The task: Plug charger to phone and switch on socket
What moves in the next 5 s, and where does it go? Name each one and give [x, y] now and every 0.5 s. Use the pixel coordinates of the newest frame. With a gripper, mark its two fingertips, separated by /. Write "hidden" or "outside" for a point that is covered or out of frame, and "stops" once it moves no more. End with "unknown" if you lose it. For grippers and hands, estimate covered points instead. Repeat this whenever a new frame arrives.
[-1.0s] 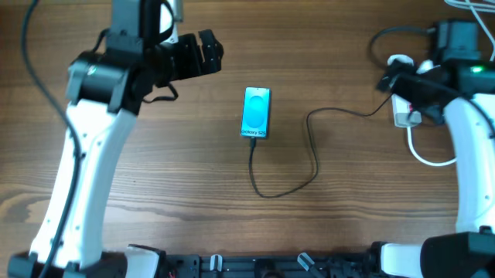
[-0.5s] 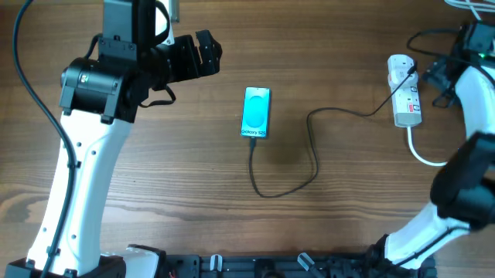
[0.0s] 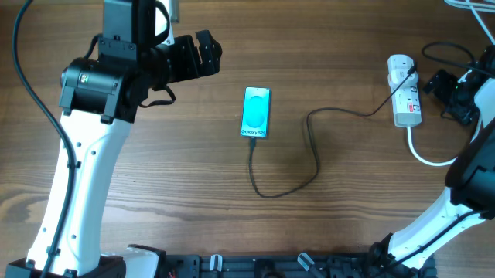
robot's right gripper: [427, 90]/[455, 113] [417, 91]/[442, 113] [416, 88]/[440, 110] [415, 88]/[440, 110] [415, 88]/[441, 110] [418, 97]/[446, 122] [398, 92]/[440, 114] [388, 132]/[431, 150] [372, 135]/[415, 141] [351, 144]/[390, 142] [353, 143]/[397, 139]

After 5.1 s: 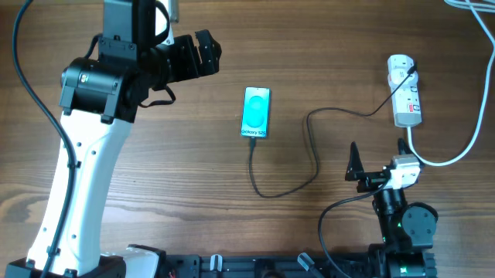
robot's left gripper: [176, 58]/[219, 49] [176, 58]/[219, 49] [172, 69]/[214, 60] [159, 128]/[200, 126] [158, 148]/[197, 152] [144, 145]/[184, 150] [136, 147]/[177, 148] stops

